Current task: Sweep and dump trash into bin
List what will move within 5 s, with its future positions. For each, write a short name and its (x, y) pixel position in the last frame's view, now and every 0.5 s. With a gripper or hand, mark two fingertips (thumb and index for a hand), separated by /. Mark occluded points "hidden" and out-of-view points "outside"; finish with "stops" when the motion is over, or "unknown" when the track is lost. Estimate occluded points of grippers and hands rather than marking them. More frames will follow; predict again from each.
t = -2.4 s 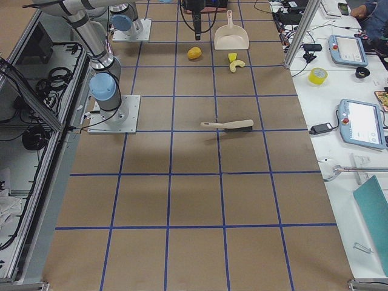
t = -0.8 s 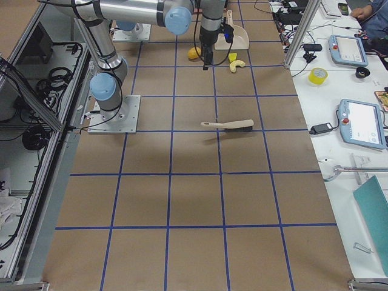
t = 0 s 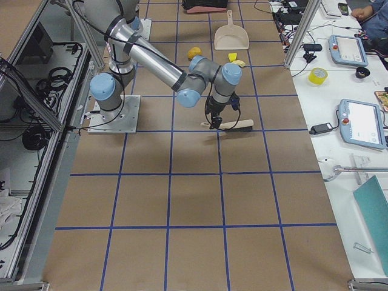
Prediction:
beige hand brush: (232, 126) (232, 126) (233, 124) (235, 118) (234, 96) (233, 78) (231, 70) (229, 61) (228, 48) (228, 37) (233, 39)
pale curved peel: (236, 65) (236, 65) (236, 65) (236, 65) (236, 65) (237, 64) (237, 63) (238, 60) (239, 53) (241, 47) (241, 48)
robot's left gripper: outside/(220, 4) (237, 8)/(225, 10) (235, 14)/(223, 15) (233, 17)/(221, 17) (234, 20)/(224, 20) (234, 21)/(223, 21) (232, 21)/(223, 21) (229, 23)/(224, 23) stops
robot's right gripper: (207, 114)/(211, 128) (205, 121)/(208, 133) (207, 126)/(208, 130) (209, 117)/(209, 121) (211, 93)/(212, 95) (210, 76)/(210, 78) (208, 67)/(207, 69) (209, 56)/(209, 59) (209, 41)/(209, 44) (206, 31)/(206, 34) (205, 30)/(204, 33)

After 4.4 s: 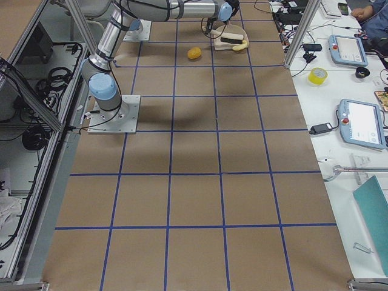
beige hand brush: (228, 37) (233, 39) (235, 41) (234, 41) (232, 41) (232, 42) (232, 47) (218, 52) (201, 56) (188, 58) (185, 56)
beige dustpan: (231, 36) (231, 36) (230, 36) (230, 36) (229, 36) (228, 36) (224, 35) (212, 34) (205, 34) (201, 35) (200, 36)
yellow sponge piece: hidden hidden (233, 37) (230, 36) (226, 35) (224, 35) (221, 33) (209, 31) (201, 32) (197, 33) (196, 34)
pale curved peel: (241, 47) (241, 48) (239, 48) (234, 44) (229, 41) (226, 39) (223, 38) (211, 38) (204, 39) (200, 40) (199, 41)
robot's left gripper: (229, 23)/(224, 23) (229, 23)/(224, 23) (228, 23)/(224, 23) (228, 23)/(224, 23) (228, 24)/(223, 24) (227, 24)/(222, 24) (224, 21)/(220, 20) (213, 17)/(209, 16) (205, 18)/(201, 17) (203, 19)/(199, 19) (202, 21)/(197, 20)
robot's right gripper: (207, 31)/(206, 34) (204, 30)/(203, 32) (219, 44)/(220, 47) (224, 52)/(225, 54) (217, 44)/(217, 46) (208, 37)/(209, 39) (214, 42)/(214, 45) (198, 43)/(197, 45) (176, 46)/(175, 48) (167, 49)/(165, 50) (164, 46)/(162, 48)

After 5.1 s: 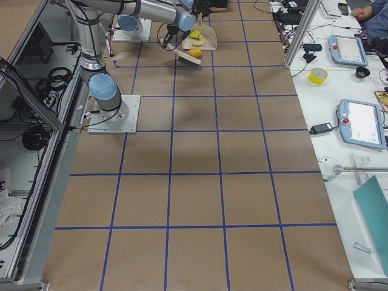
beige hand brush: (184, 56) (196, 44) (202, 41) (205, 43) (209, 45) (226, 57) (235, 80) (239, 103) (239, 110) (239, 118) (239, 124)
beige dustpan: (199, 36) (199, 36) (201, 35) (205, 33) (207, 32) hidden hidden hidden hidden hidden hidden
orange potato-like lump: (194, 53) (204, 42) (210, 36) (212, 33) (215, 32) hidden hidden hidden hidden hidden hidden
pale curved peel: (199, 41) (199, 38) (201, 36) (203, 35) (204, 35) hidden hidden hidden hidden hidden hidden
robot's left gripper: (202, 21)/(197, 20) (202, 21)/(197, 21) (203, 20)/(198, 20) (203, 19)/(199, 19) (205, 18)/(200, 18) (207, 5)/(203, 6) outside outside outside outside outside
robot's right gripper: (166, 45)/(165, 47) (178, 37)/(177, 39) (181, 30)/(181, 33) (181, 37)/(181, 39) (188, 41)/(188, 43) (203, 51)/(203, 53) (211, 73)/(211, 77) (215, 103)/(215, 107) (217, 114)/(217, 118) (214, 119)/(215, 123) (214, 120)/(214, 124)

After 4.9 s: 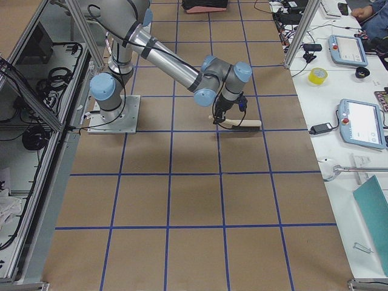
beige dustpan: hidden hidden hidden hidden hidden (234, 1) (234, 6) (235, 10) (237, 14) (238, 17) (240, 19)
seated person's hand: (355, 12)/(351, 15) (356, 11)/(351, 14) (356, 10)/(352, 13) (354, 9)/(349, 10) (352, 8)/(346, 5) stops
robot's left gripper: outside outside outside outside outside outside outside/(222, 0) (229, 5)/(225, 5) (232, 7)/(228, 8) (235, 9)/(231, 10) (237, 11)/(232, 12)
robot's right gripper: (214, 120)/(214, 124) (214, 119)/(215, 126) (215, 117)/(215, 127) (220, 102)/(221, 115) (221, 70)/(223, 82) (217, 53)/(217, 64) (214, 39)/(212, 50) (213, 34)/(211, 44) (212, 30)/(211, 41) (214, 30)/(216, 43) (215, 33)/(216, 45)

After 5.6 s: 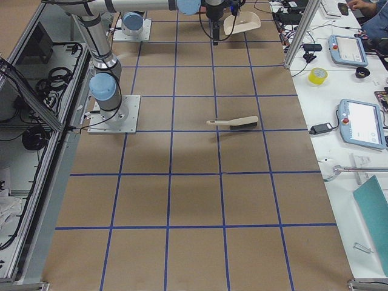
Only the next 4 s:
beige dustpan: (241, 22) (240, 26) (239, 31) (237, 35) (235, 38) stops
seated person's hand: (352, 8)/(347, 5) (355, 8)/(350, 4) (357, 7)/(353, 3) (359, 6)/(355, 3) (361, 6)/(357, 2) (363, 5)/(359, 2) (365, 5)/(361, 2) outside outside
robot's left gripper: (239, 14)/(235, 14) (238, 18)/(234, 18) (237, 20)/(233, 20) (234, 24)/(230, 24) (234, 25)/(226, 25) (233, 17)/(223, 17) (227, 2)/(217, 3) outside outside

